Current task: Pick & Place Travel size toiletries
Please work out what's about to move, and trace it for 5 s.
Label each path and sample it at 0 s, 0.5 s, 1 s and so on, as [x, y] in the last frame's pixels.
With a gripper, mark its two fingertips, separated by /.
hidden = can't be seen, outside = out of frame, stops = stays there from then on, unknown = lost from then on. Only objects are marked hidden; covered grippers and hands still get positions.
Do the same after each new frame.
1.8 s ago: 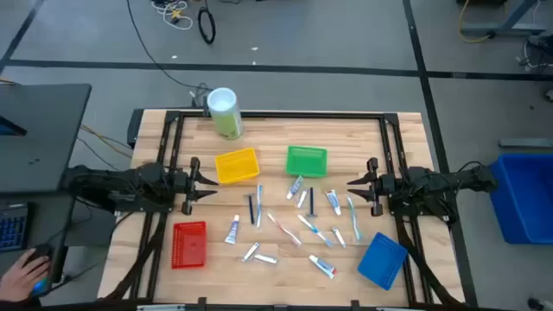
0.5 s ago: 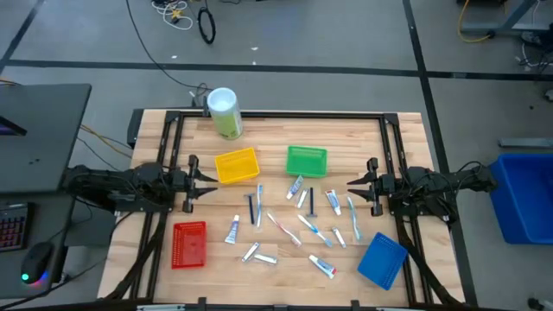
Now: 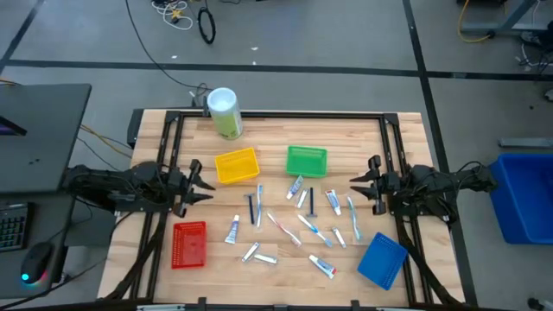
dark blue razor: [251, 208] [251, 208] [251, 208] [251, 208] [250, 209] [249, 209] [248, 210] [242, 205] [239, 200] hidden hidden
robot's left gripper: [216, 189]/[213, 196] [212, 173]/[211, 180] [236, 170]/[235, 178] [248, 182]/[249, 190] [245, 193]/[249, 200] [247, 202]/[253, 205] [247, 204]/[252, 207] [248, 203]/[249, 203] [229, 200]/[231, 201] [198, 227]/[200, 229] [192, 242]/[194, 242]
robot's right gripper: [350, 187]/[350, 181] [376, 151]/[376, 146] [362, 165]/[361, 158] [312, 156]/[315, 149] [293, 149]/[299, 137] [296, 138]/[303, 127] [300, 130]/[307, 120] stops

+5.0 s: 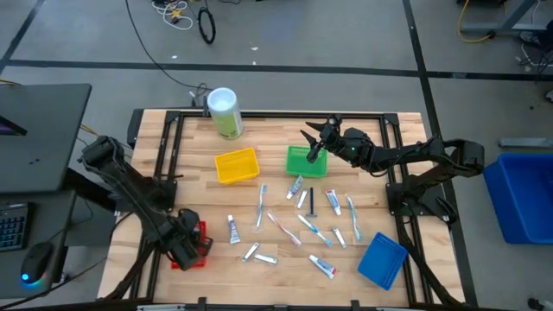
robot's left gripper: [192, 242]/[194, 242] [189, 243]/[195, 246] [201, 221]/[206, 224] [250, 219]/[252, 223] [252, 239]/[255, 249] [250, 244]/[252, 255] [248, 245]/[250, 252] [244, 220]/[245, 223] [233, 169]/[234, 171] stops
robot's right gripper: [301, 130]/[306, 123] [300, 132]/[306, 124] [301, 132]/[306, 124] [301, 131]/[306, 124] [298, 136]/[302, 129] [296, 146]/[300, 138] [292, 160]/[296, 149] stops

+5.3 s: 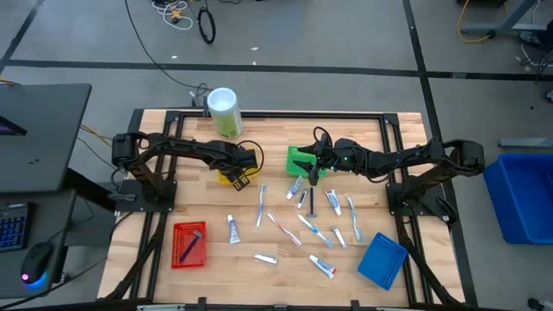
small toothpaste tube: [295, 187] [295, 187] [295, 187] hidden hidden hidden hidden hidden hidden [306, 163] [306, 163]
dark blue razor: [312, 203] [312, 203] [312, 203] hidden hidden hidden hidden hidden [324, 213] stops
silver nail clipper: [302, 199] [302, 199] [302, 199] hidden hidden hidden hidden hidden [308, 212] stops
robot's left gripper: [229, 168]/[234, 174] [229, 152]/[233, 159] [236, 160]/[239, 167] [242, 170]/[244, 177] [248, 163]/[250, 171] stops
robot's right gripper: [294, 162]/[298, 150] [293, 161]/[297, 149] [292, 161]/[295, 149] [290, 177]/[291, 164] [289, 201]/[286, 187] [296, 197]/[293, 186] [296, 195]/[294, 190] [286, 197]/[285, 193] [298, 157]/[299, 153] [300, 163]/[301, 160] [300, 164]/[303, 156]

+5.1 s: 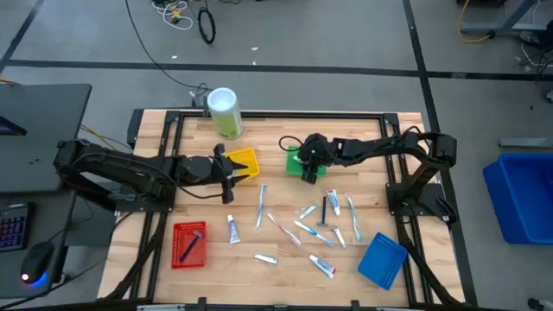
robot's left gripper: [248, 167]/[249, 175] [248, 169]/[250, 177] [248, 168]/[250, 176] [252, 168]/[253, 176] [255, 172]/[254, 180] [255, 166]/[255, 174] [255, 166]/[255, 174] [254, 166]/[255, 174] [253, 158]/[254, 165] [253, 153]/[255, 161] [254, 153]/[255, 160]
robot's right gripper: [300, 165]/[303, 156] [293, 167]/[296, 154] [303, 199]/[306, 188] [345, 219]/[355, 211] [349, 218]/[358, 213] [352, 215]/[354, 214] [354, 207]/[356, 206] [361, 222]/[363, 221] [369, 228]/[371, 227] [379, 245]/[381, 244] [378, 248]/[385, 247]

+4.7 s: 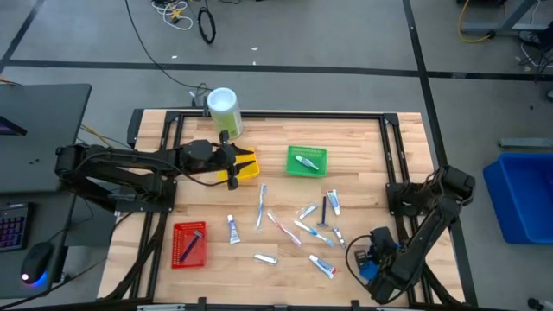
robot's left gripper: [254, 153]/[255, 161] [254, 153]/[255, 160] [255, 151]/[257, 159] [259, 180]/[258, 188] [267, 199]/[266, 206] stops
robot's right gripper: [378, 248]/[381, 247] [379, 248]/[389, 246] [347, 221]/[358, 212] [329, 184]/[340, 175] [324, 193]/[330, 182] [322, 211]/[330, 206] [318, 212]/[325, 208] [317, 210]/[323, 206] [318, 210]/[326, 206] [322, 209]/[325, 206] [315, 206]/[317, 205]

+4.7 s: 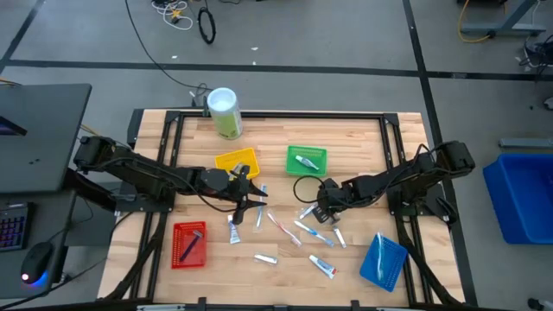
dark blue razor: hidden hidden hidden [286, 176] [280, 173] [279, 175] [260, 181] [229, 205] hidden hidden hidden
robot's left gripper: [267, 196]/[267, 204] [268, 196]/[267, 203] [272, 178]/[273, 186] [281, 170]/[282, 177] [288, 165]/[290, 172] [288, 171]/[289, 173] [274, 177]/[275, 178] [233, 212]/[234, 214] [199, 242]/[200, 243] [187, 251]/[190, 252] [187, 249]/[193, 252]
robot's right gripper: [322, 208]/[325, 206] [310, 200]/[311, 199] [288, 179]/[289, 177] [282, 171]/[282, 169] [277, 171]/[277, 168] [278, 172]/[278, 168] [278, 170]/[279, 161] [278, 171]/[280, 160] [278, 163]/[280, 153] stops

